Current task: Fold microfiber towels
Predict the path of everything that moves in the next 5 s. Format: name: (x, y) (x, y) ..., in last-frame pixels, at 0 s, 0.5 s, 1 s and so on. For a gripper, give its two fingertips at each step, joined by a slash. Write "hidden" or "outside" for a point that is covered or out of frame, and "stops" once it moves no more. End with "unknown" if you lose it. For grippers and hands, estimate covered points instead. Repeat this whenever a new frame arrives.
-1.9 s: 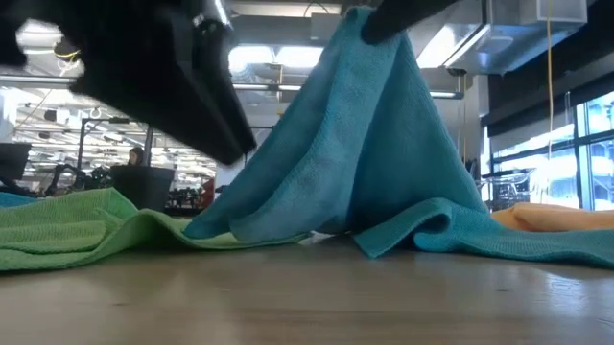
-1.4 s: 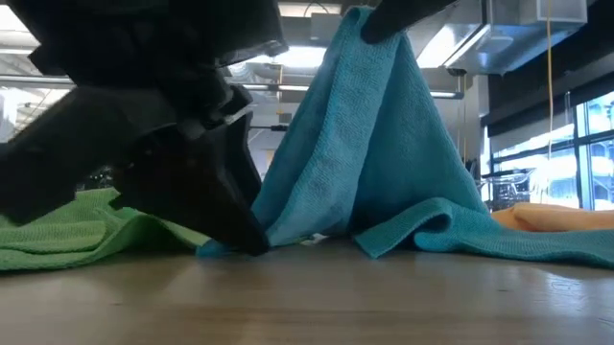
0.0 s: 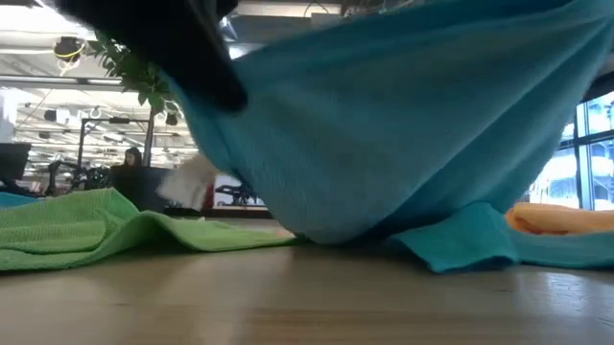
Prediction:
light blue towel: (393, 110) (419, 160) (422, 192) (418, 207) (414, 217) (414, 217) (414, 216) (410, 215) (405, 205) (398, 180) (391, 155)
teal towel: (501, 243) (506, 251) (502, 251) (495, 248) (489, 246) (489, 246) (490, 246) (494, 247) (493, 246) (485, 242) (478, 239)
robot's left gripper: (237, 106)/(237, 106) (299, 109)/(299, 109) (315, 158)/(315, 158) (314, 175)/(313, 178) (327, 167)/(326, 174) (293, 159)/(291, 168) (277, 136)/(276, 145) (267, 135)/(266, 144) (258, 138)/(255, 147) (262, 107)/(262, 118) (248, 97)/(247, 107)
robot's right gripper: outside (536, 105)/(534, 105) (512, 173)/(510, 172) (542, 213)/(531, 206) (521, 195)/(504, 181) (555, 187)/(520, 172) (515, 195)/(456, 163) (490, 215)/(451, 186) (474, 189)/(472, 188) (434, 107)/(433, 106) (412, 103)/(412, 103)

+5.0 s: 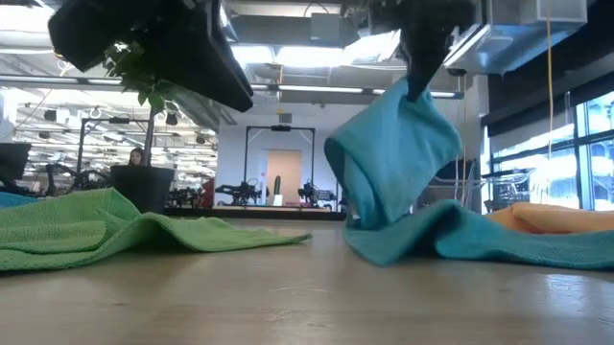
light blue towel: (391, 155) (415, 159) (445, 162) (467, 161) (467, 173) (469, 183) (473, 191) (476, 196) (476, 196) (476, 198) (472, 202)
teal towel: (478, 239) (462, 240) stops
robot's left gripper: (248, 97)/(247, 107) (233, 96)/(231, 106) (231, 95)/(230, 104) (231, 95)/(229, 105) (231, 95)/(230, 104) (231, 95)/(230, 104) (231, 95)/(230, 104) (231, 95)/(230, 104) (228, 94)/(228, 103) (229, 90)/(228, 98) (229, 89)/(229, 98)
robot's right gripper: (412, 103)/(412, 103) (422, 115)/(422, 116) (460, 132)/(461, 132) (470, 136)/(470, 136) (468, 154)/(469, 154) (479, 165)/(480, 165) (485, 176)/(488, 173) (490, 159)/(494, 153) (456, 160)/(461, 158) (471, 198)/(471, 198) (469, 221)/(469, 221)

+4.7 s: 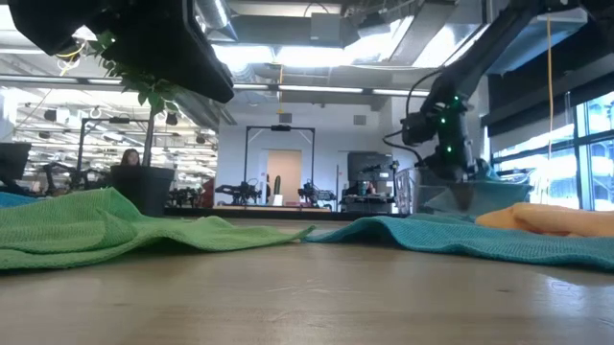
light blue towel: (476, 198) (470, 205) (451, 210) (451, 210) (454, 210) (458, 211) (460, 211) (461, 211) stops
clear plastic bin: (464, 197) (457, 197) (444, 197) (444, 197) (450, 197) (456, 197) (460, 196) (461, 196) (464, 196) stops
robot's right gripper: (465, 211)/(466, 211) (453, 222)/(454, 222) (404, 206)/(404, 207) (408, 168)/(408, 168) (462, 193)/(462, 193) (494, 208)/(494, 208) (457, 181)/(457, 181) (461, 192)/(461, 192) (490, 214)/(490, 213) (475, 202)/(476, 202) (492, 202)/(492, 202)

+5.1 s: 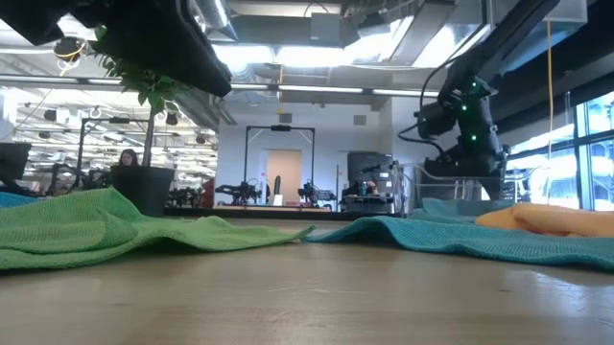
teal towel: (462, 239) (462, 239) (462, 239) (462, 239) (462, 239) (468, 240) (464, 236) (451, 228) (410, 208) (369, 188) (329, 188)
robot's left gripper: (227, 84)/(227, 92) (230, 82)/(230, 91) (230, 82)/(231, 91) (292, 152)/(288, 166) (337, 187)/(329, 195) (335, 235)/(327, 244) (328, 218)/(328, 219) (328, 169)/(328, 169) (312, 109)/(312, 109) (323, 59)/(323, 59) (264, 43)/(264, 43)
robot's right gripper: (498, 202)/(498, 202) (490, 188)/(490, 188) (432, 166)/(432, 166) (422, 65)/(422, 66) (478, 110)/(477, 110) (480, 146)/(479, 146) (471, 149)/(470, 150) (503, 146)/(497, 149) (424, 91)/(409, 110) (366, 122)/(365, 128) (414, 119)/(402, 117)

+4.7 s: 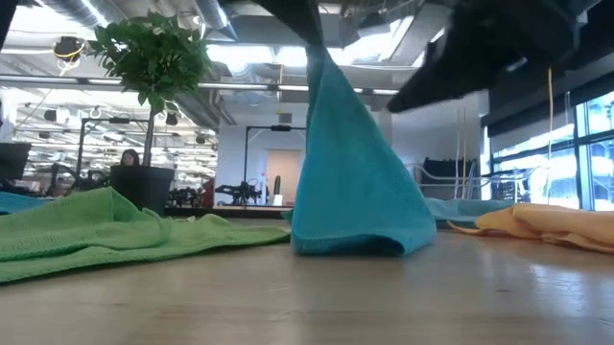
teal towel: (353, 180) (313, 194) (244, 220) (249, 208) (286, 165) (313, 151) (312, 189) (312, 218) (312, 218) (312, 217) (314, 211)
robot's left gripper: (318, 45)/(318, 45) (223, 70)/(223, 70) (46, 128)/(46, 128) (155, 77)/(155, 77) (289, 16)/(289, 16) outside outside (217, 113)/(215, 116) (209, 180)/(201, 188) (203, 217)/(194, 225) (215, 213)/(210, 223)
robot's right gripper: (393, 111)/(389, 110) (384, 123)/(375, 121) (328, 160)/(316, 160) (322, 143)/(307, 148) (329, 40)/(322, 54) (307, 66)/(317, 71) (339, 94)/(335, 99) (394, 160)/(378, 165) (392, 163)/(377, 167) stops

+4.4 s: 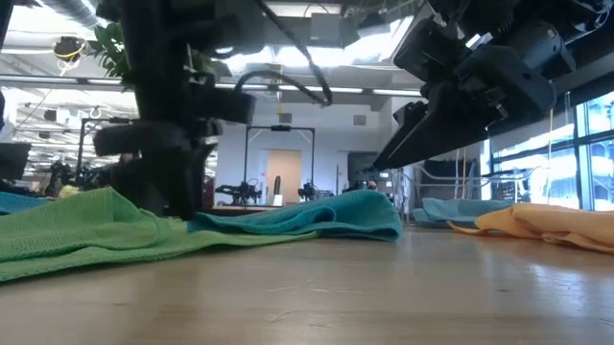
teal towel: (312, 218) (314, 212) (316, 206) (319, 199) (314, 195) (309, 190) (309, 190) (291, 174) (267, 180) (254, 170) (248, 169)
robot's left gripper: (199, 212)/(191, 221) (211, 218)/(205, 227) (213, 217)/(213, 217) (280, 128)/(280, 128) (282, 113)/(282, 113) (290, 101)/(290, 101) (278, 103)/(278, 103) (215, 102)/(215, 102) (207, 75)/(207, 75) (190, 67)/(190, 67) (179, 75)/(179, 75)
robot's right gripper: (390, 164)/(376, 167) (390, 164)/(376, 167) (390, 164)/(376, 167) (353, 201)/(355, 199) (342, 198)/(346, 208) (316, 215)/(326, 224) (310, 202)/(315, 204) (309, 139)/(309, 139) (333, 159)/(330, 163) (343, 222)/(337, 223) (335, 197)/(328, 194)

